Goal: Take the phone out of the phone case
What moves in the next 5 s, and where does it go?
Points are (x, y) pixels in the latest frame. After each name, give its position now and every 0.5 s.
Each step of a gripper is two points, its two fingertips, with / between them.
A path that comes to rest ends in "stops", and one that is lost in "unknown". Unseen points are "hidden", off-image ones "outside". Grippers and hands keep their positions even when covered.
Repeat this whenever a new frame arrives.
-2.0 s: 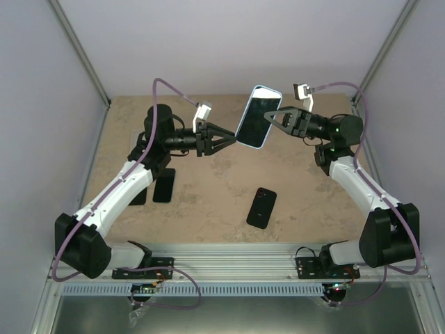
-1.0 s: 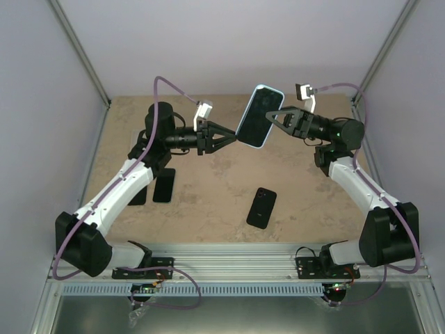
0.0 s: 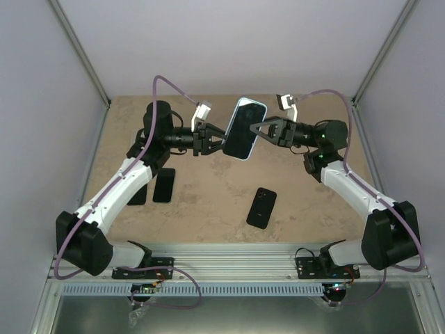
light blue phone case: (245, 129) (241, 135) (238, 143) (236, 135) (233, 130) (229, 129) stops
black phone: (245, 129) (241, 135) (238, 143) (236, 135) (233, 130) (229, 129) stops
robot's left gripper: (234, 138)/(234, 141) (237, 146)/(237, 149) (236, 156)/(236, 157) (235, 149)/(235, 150) (233, 142)/(233, 142) (231, 141)/(231, 140) (230, 140)/(230, 139) stops
robot's right gripper: (249, 128)/(249, 128) (245, 134)/(244, 133) (242, 140)/(241, 139) (244, 136)/(242, 134) (240, 128)/(249, 114) (227, 144)/(237, 120) (224, 153)/(232, 132) (226, 145)/(232, 132) (226, 141)/(228, 135) (227, 137)/(227, 135) (227, 137)/(227, 136)

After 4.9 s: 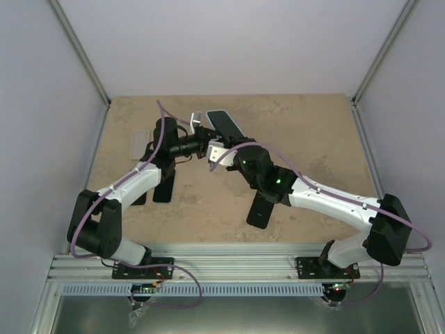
light blue phone case: (227, 129) (223, 129) (225, 126) (227, 122) (231, 122) (235, 126) (237, 129) (238, 132) stops
black phone: (227, 129) (227, 125) (238, 124) (249, 124) (257, 126) (256, 132) (256, 137) stops
robot's left gripper: (227, 138)/(228, 137) (225, 142)/(226, 141) (222, 143)/(223, 142) (222, 134)/(223, 133) (229, 134)/(230, 134) (232, 139)/(233, 138) (234, 139)/(235, 139) (235, 143)/(236, 142) (233, 143)/(237, 140) (232, 142)/(239, 138) (229, 139)/(238, 135)
robot's right gripper: (227, 137)/(227, 135) (228, 128)/(229, 126) (239, 120)/(240, 118) (256, 122)/(257, 120) (257, 127)/(258, 126) (256, 131)/(256, 130) (257, 141)/(257, 140) (256, 141)/(257, 140) (255, 147)/(257, 142) (253, 152)/(258, 140) (252, 152)/(259, 137)

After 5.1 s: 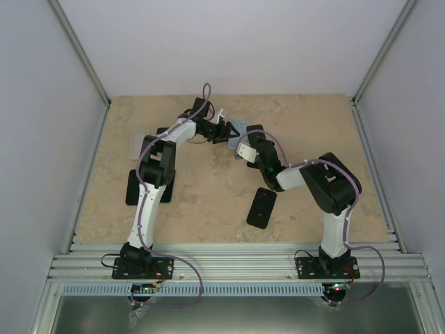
robot's left gripper: (229, 139)/(238, 135) (227, 140)/(238, 136) (223, 141)/(234, 137) (221, 139)/(232, 135) (219, 139)/(230, 135) (220, 150)/(233, 152) (229, 180)/(246, 190) (238, 197)/(259, 207) (250, 198)/(271, 209) (256, 199)/(278, 212) (252, 195)/(274, 208)
robot's right gripper: (252, 152)/(259, 137) (248, 147)/(261, 128) (263, 140)/(279, 132) (259, 149)/(273, 147) (256, 150)/(268, 149) (264, 142)/(277, 141) (288, 133)/(305, 128) (294, 135)/(312, 129) (297, 135)/(315, 130) stops

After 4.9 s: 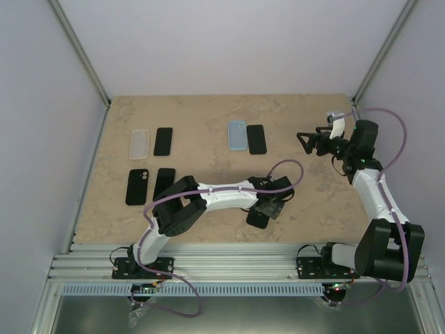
phone in black case: (261, 208) (261, 208) (255, 202) (248, 189) (249, 182) (249, 181) (250, 176) (255, 164) (263, 146) (263, 141) (263, 141)
robot's left gripper: (252, 196)/(274, 208) (255, 198)/(274, 209) (253, 195)/(271, 205) (239, 176)/(258, 184) (241, 172)/(261, 179) (241, 170)/(261, 177) (241, 168)/(261, 175) (238, 155)/(262, 165) (244, 140)/(263, 163) (257, 148)/(266, 175) (255, 148)/(259, 166)
robot's right gripper: (298, 135)/(317, 129) (298, 134)/(317, 129) (299, 131)/(317, 125) (293, 133)/(308, 130) (261, 157)/(271, 156) (257, 165)/(265, 166) (258, 164)/(259, 164) (267, 151)/(268, 152) (279, 133)/(279, 134) stops

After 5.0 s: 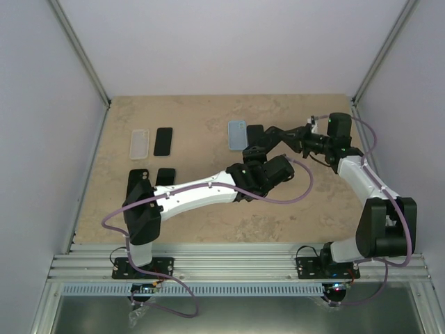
phone in black case: (263, 141) (262, 140) (261, 137) (251, 120) (236, 91) (247, 91) (254, 90) (254, 93) (255, 96) (257, 99) (258, 105)
robot's left gripper: (255, 148)/(259, 165) (256, 153)/(257, 156) (253, 147)/(255, 150) (242, 135)/(245, 137) (217, 104)/(220, 105) (230, 110)/(231, 110) (235, 106)/(235, 105) (235, 109)/(235, 108) (237, 114)/(238, 114) (230, 117)/(233, 118) (230, 125)/(231, 129)
robot's right gripper: (280, 134)/(281, 136) (281, 134)/(281, 137) (286, 116)/(288, 131) (300, 98)/(304, 108) (296, 92)/(300, 96) (274, 95)/(273, 99) (266, 100)/(265, 104) (262, 100)/(260, 103) (260, 101)/(259, 102) (264, 101)/(264, 102) (264, 110)/(264, 110)

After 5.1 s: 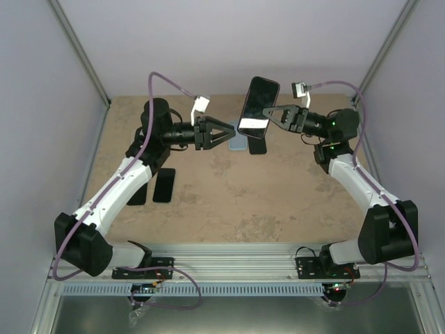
phone in black case: (259, 107) (259, 109) (260, 106) (256, 117) (253, 133) (247, 145) (243, 152) (243, 151) (243, 152) (242, 156) (240, 159)
robot's left gripper: (234, 129)/(235, 133) (237, 132)/(238, 135) (235, 130)/(237, 132) (232, 126)/(235, 128) (225, 117)/(227, 124) (227, 122)/(226, 129) (230, 126)/(229, 131) (228, 128)/(227, 129) (227, 131)/(226, 132) (224, 136)/(223, 137) (222, 142)/(220, 145)
robot's right gripper: (264, 111)/(263, 111) (264, 113)/(263, 112) (265, 111)/(265, 111) (262, 121)/(261, 120) (259, 134)/(258, 133) (252, 150)/(251, 149) (249, 154)/(248, 152) (250, 153)/(249, 152) (250, 155)/(249, 153) (249, 158)/(248, 156) (247, 162)/(246, 159)

